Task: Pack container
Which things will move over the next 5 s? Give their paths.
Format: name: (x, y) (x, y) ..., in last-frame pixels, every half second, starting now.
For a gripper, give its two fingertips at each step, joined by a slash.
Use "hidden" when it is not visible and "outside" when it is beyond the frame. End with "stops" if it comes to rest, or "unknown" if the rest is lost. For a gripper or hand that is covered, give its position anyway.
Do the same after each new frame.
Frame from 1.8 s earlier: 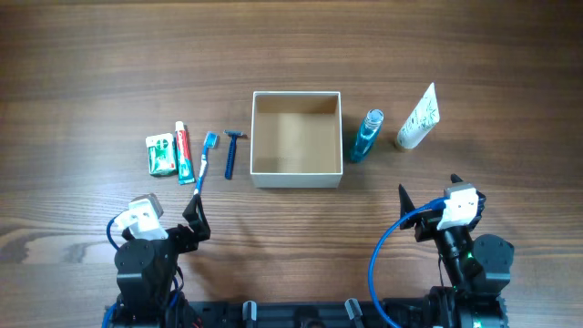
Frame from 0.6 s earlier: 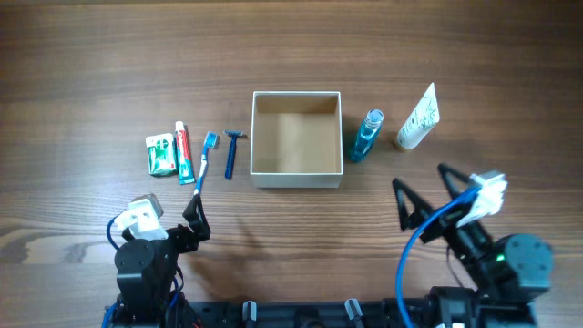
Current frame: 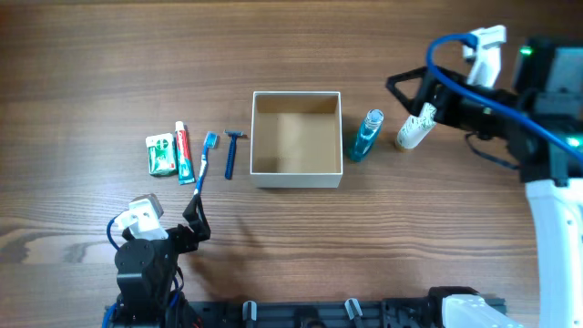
blue mouthwash bottle: (366, 136) (366, 136) (366, 136) (366, 135) (344, 119) (325, 111) (326, 120) stops
white lotion tube: (419, 121) (419, 121) (419, 121) (419, 121) hidden hidden (419, 121) (419, 121) (419, 121) (417, 122) (402, 125)
robot's right gripper: (387, 87)/(423, 100) (353, 114)/(397, 134) (366, 129)/(384, 137) (370, 125)/(383, 130) (348, 105)/(364, 106) (317, 105)/(333, 104) (324, 102)/(338, 102) (313, 103)/(348, 103) (423, 66)/(476, 77) (417, 113)/(426, 115) (416, 115)/(417, 115)

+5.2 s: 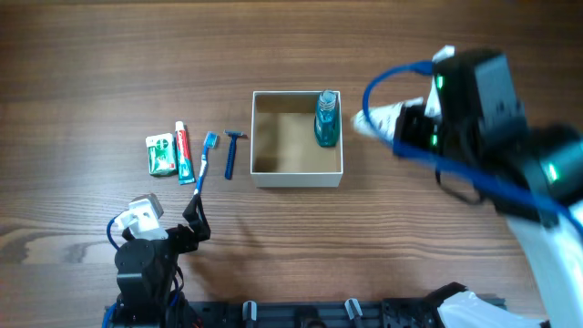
white lotion tube: (388, 118) (330, 129) (323, 138) stops
green soap packet: (161, 154) (161, 154) (161, 154) (161, 154) (161, 154) (161, 154) (161, 154) (160, 155) hidden hidden (282, 136)
robot's left gripper: (154, 208)/(197, 198) (154, 208)/(197, 198) (155, 208)/(197, 198) (154, 208)/(197, 198) (154, 206)/(196, 196) (134, 188)/(179, 168) (126, 158)/(169, 143) (143, 160)/(174, 153) (151, 158)/(164, 155) (242, 107)/(258, 108) (275, 134)/(292, 134)
robot's right gripper: (401, 129)/(403, 129) (334, 127)/(336, 127) (325, 136)/(334, 136) (320, 122)/(373, 121) (478, 81)/(524, 117) (469, 81)/(514, 116) stops

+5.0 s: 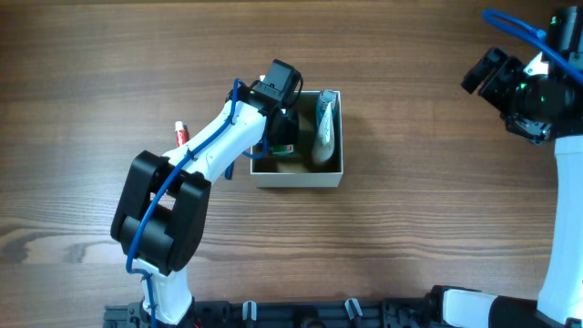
red and teal toothpaste tube: (184, 153) hidden (184, 153) (184, 155) (189, 163) (220, 157) (252, 151) (277, 147) stops
blue and white toothbrush: hidden (202, 170) (202, 170) (202, 170) (202, 170) (202, 170) (202, 170) (202, 170) (202, 170) (198, 171) (212, 160)
robot's left gripper: (275, 134)/(292, 134) (264, 113)/(295, 111) (158, 156)/(196, 145) (176, 156)/(189, 154) (187, 146)/(188, 146) (275, 126)/(279, 126) (268, 142)/(284, 141) (193, 126)/(226, 120) (184, 160)/(209, 158) (197, 161)/(207, 161) (200, 154)/(201, 154)

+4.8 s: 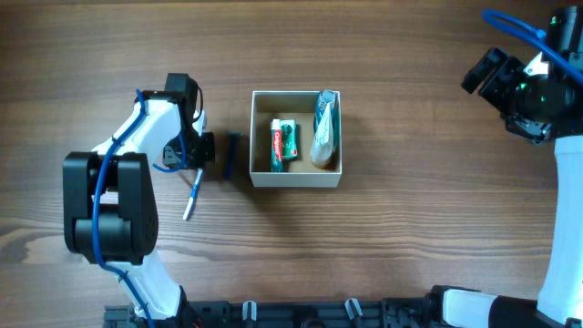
blue and white toothbrush: (197, 179) (234, 132) (247, 136) (260, 139) (265, 140) stops
dark blue razor: (232, 153) (232, 153) (232, 153) (232, 153) (230, 156) (226, 160) (223, 163) hidden hidden (301, 139) (301, 139)
robot's left gripper: (201, 168)/(201, 168) (236, 117)/(236, 117) (272, 127)/(273, 127) (232, 131)/(257, 126) (209, 152)/(230, 148) (220, 152)/(234, 151) (219, 140)/(219, 139) (281, 127)/(282, 127) (259, 123)/(278, 122) (129, 166)/(190, 161) (101, 194)/(160, 179)

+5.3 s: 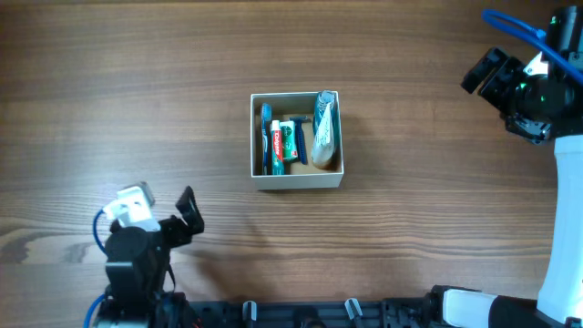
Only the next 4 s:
robot's left gripper: (142, 202)/(187, 190) (153, 209)/(196, 199) stops
robot's right gripper: (469, 81)/(513, 116) (469, 81)/(513, 116) (469, 81)/(513, 116) (484, 53)/(536, 79) (443, 167)/(484, 187) (434, 183)/(472, 200) stops

